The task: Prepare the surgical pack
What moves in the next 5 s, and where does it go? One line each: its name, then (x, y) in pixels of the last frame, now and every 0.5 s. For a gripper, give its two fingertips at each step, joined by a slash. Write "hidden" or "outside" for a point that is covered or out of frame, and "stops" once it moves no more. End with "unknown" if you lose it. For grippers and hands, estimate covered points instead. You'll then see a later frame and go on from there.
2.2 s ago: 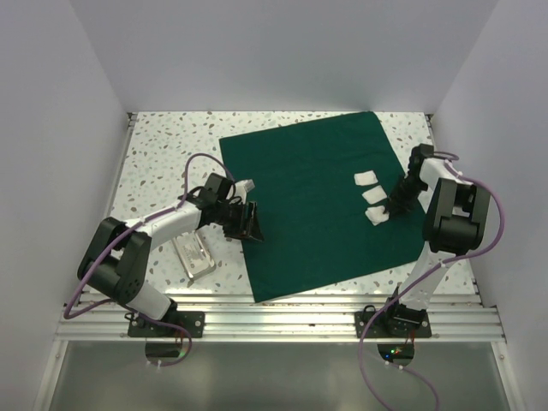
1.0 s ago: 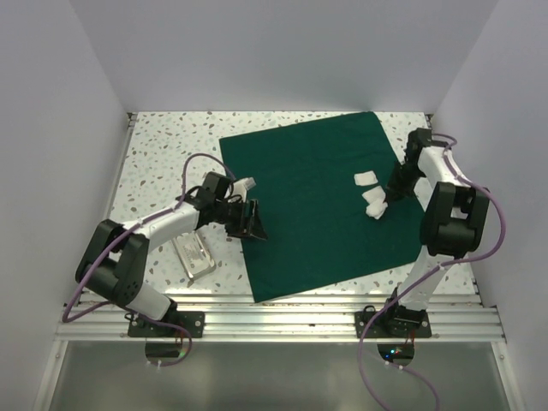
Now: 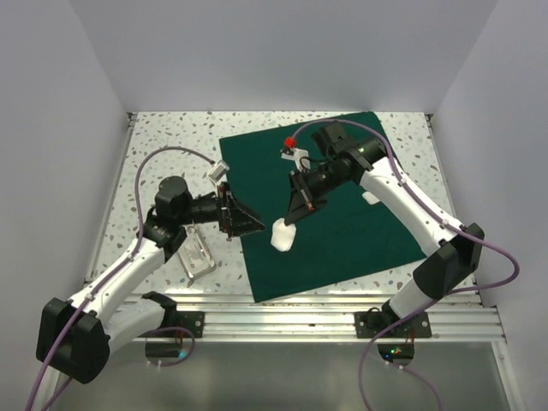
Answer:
white gauze pad: (283, 235) (273, 239) (271, 240) (260, 231) (227, 220) (187, 231) stops
robot's left gripper: (259, 216)/(264, 226) (270, 225)/(268, 239) (273, 229)/(272, 240) (270, 236)/(270, 236) (206, 219)/(206, 219) (188, 225)/(188, 225) (185, 234)/(193, 228) (174, 236)/(190, 224) (199, 221)/(213, 215) (212, 218)/(225, 213) (214, 216)/(227, 210)
robot's right gripper: (286, 223)/(286, 223) (273, 229)/(273, 229) (272, 228)/(272, 228) (268, 223)/(279, 222) (290, 192)/(314, 196) (291, 202)/(314, 205) (294, 202)/(317, 206) (307, 190)/(330, 198) (376, 183)/(388, 192) (382, 193)/(389, 199) (382, 194)/(388, 199)

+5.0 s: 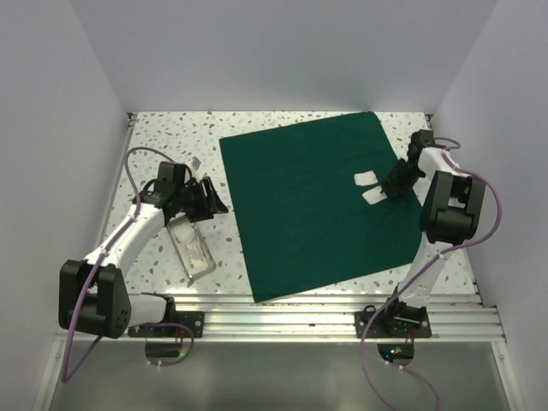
white gauze pad: (374, 195) (374, 195) (373, 195) (367, 185) (364, 179) (361, 172) (361, 172) (364, 175) stops
robot's right gripper: (382, 193)/(388, 198) (383, 195)/(386, 198) (384, 195)/(384, 195) (372, 180)/(372, 180) (366, 158)/(366, 158) (366, 168)/(366, 168) (371, 172)/(371, 172) (376, 179)/(376, 179) stops

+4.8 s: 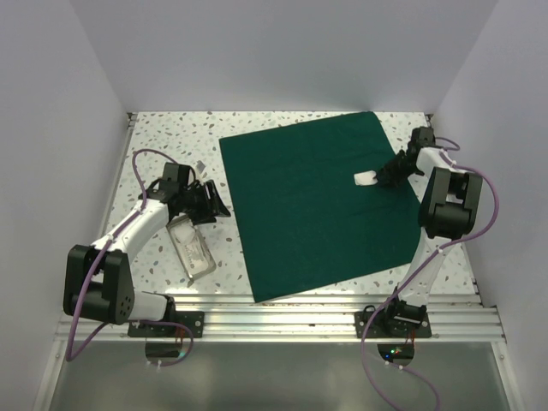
white gauze pad: (366, 177) (365, 177) (364, 177) (363, 176) (363, 176) (359, 176) (353, 176) (329, 184) (300, 199) (282, 213) (278, 215)
white gauze pad: (366, 178) (365, 178) (364, 177) (363, 177) (363, 176) (359, 176) (353, 176) (329, 185) (300, 200) (282, 214) (278, 216)
robot's left gripper: (217, 220)/(230, 214) (217, 220)/(230, 214) (218, 219)/(230, 214) (218, 220)/(231, 214) (218, 220)/(231, 214) (218, 220)/(231, 214) (223, 217)/(238, 211) (246, 195)/(257, 195) (266, 193)/(269, 205) (275, 204)/(273, 219) (283, 208)/(280, 221)
robot's right gripper: (375, 179)/(378, 184) (373, 179)/(375, 183) (373, 179)/(374, 181) (373, 178)/(373, 178) (371, 178)/(371, 178) (375, 172)/(375, 172) (370, 173)/(370, 173) (340, 171)/(340, 171) (299, 196)/(299, 196) (285, 202)/(285, 202) (282, 204)/(282, 204)

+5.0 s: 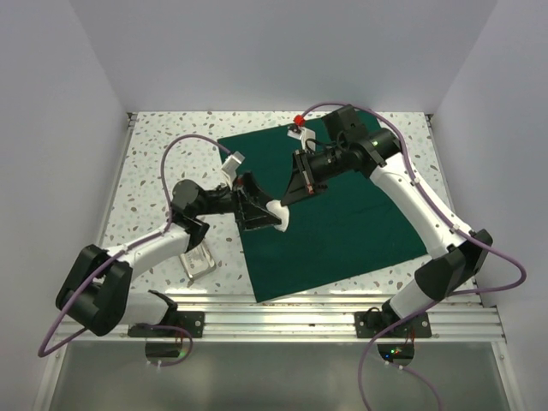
white gauze pad: hidden hidden hidden hidden (184, 233) (184, 233) (184, 233) (184, 233) (184, 233) (185, 233) (199, 209)
white gauze pad: (278, 215) (270, 208) (229, 223) (193, 249) (194, 258) (195, 259) (195, 259) (195, 259) (195, 259) (196, 259) (213, 235)
white gauze pad: (278, 216) (270, 209) (229, 224) (193, 249) (194, 258) (195, 259) (195, 259) (195, 259) (195, 259) (196, 259) (213, 235)
metal instrument tray: (192, 247) (192, 247) (192, 247) (192, 247) (192, 247) (192, 247) (192, 247) (192, 247) (192, 247) (193, 246) (207, 221)
robot's left gripper: (283, 208)/(280, 220) (282, 217)/(282, 217) (227, 207)/(227, 207) (198, 251)/(198, 251) (195, 262)/(198, 261) (187, 259)/(198, 252) (191, 257)/(191, 257) (182, 239)/(191, 234) (173, 249)/(185, 243) (177, 254)/(182, 251) (181, 240)/(181, 240)
robot's right gripper: (282, 204)/(282, 204) (280, 201)/(286, 201) (283, 192)/(307, 195) (278, 200)/(301, 203) (278, 203)/(301, 207) stops

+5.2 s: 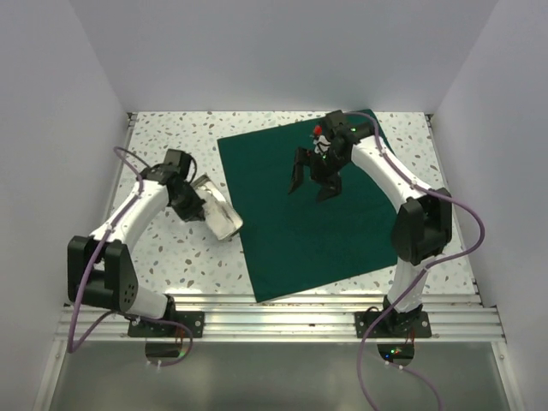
white gauze pad: (206, 195) (286, 179) (315, 192) (310, 192) (310, 192) (310, 192) (290, 200) (284, 198) (284, 198) (286, 202) (286, 202)
white gauze pad: (222, 223) (302, 201) (333, 210) (333, 210) (333, 210) (333, 210) (318, 212) (312, 209) (312, 209) (314, 214) (314, 214)
white gauze pad: (222, 223) (302, 201) (333, 210) (333, 210) (333, 210) (333, 210) (318, 212) (312, 209) (312, 209) (314, 214) (314, 214)
metal instrument tray: (215, 207) (294, 188) (323, 198) (322, 199) (322, 199) (322, 199) (305, 203) (298, 201) (298, 202) (301, 205) (301, 205)
green surgical drape: (321, 200) (321, 200) (321, 200) (321, 200) (321, 200) (321, 200) (304, 204) (297, 203) (297, 203) stops
robot's left gripper: (203, 218)/(203, 218) (282, 196)/(282, 196) (311, 208)/(311, 208) (307, 213)/(319, 203) (249, 156)/(249, 156) (249, 180)/(249, 180) (224, 208)/(224, 208) (218, 203)/(218, 203) (231, 195)/(232, 194) (232, 193)/(245, 189) (256, 197)/(271, 195)
robot's right gripper: (290, 193)/(315, 201) (350, 159)/(372, 179) (358, 163)/(380, 183) (355, 167)/(379, 185) (367, 204)/(367, 204) (364, 205)/(364, 205) (342, 198)/(342, 198) (338, 188)/(340, 188) (365, 207)/(366, 208) (349, 190)/(369, 198) (328, 215)/(346, 222)

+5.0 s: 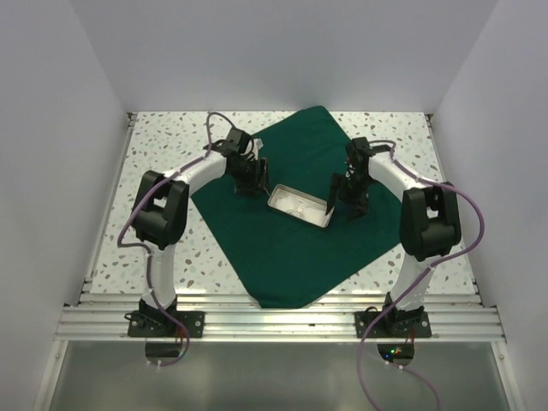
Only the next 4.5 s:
robot's left gripper: (256, 196)/(271, 194) (268, 203)/(275, 202) (267, 208)/(272, 207) (265, 206)/(278, 205) (268, 207)/(276, 206) (266, 214)/(275, 213) (250, 200)/(266, 199) (224, 207)/(240, 205) (201, 209)/(218, 205) (196, 210)/(214, 206)
robot's right gripper: (327, 215)/(346, 222) (323, 217)/(332, 220) (326, 205)/(330, 207) (325, 203)/(343, 208) (323, 212)/(333, 215) (324, 220)/(331, 222) (334, 219)/(362, 227) (289, 303)/(314, 294) (269, 309)/(286, 295) (274, 316)/(285, 305)

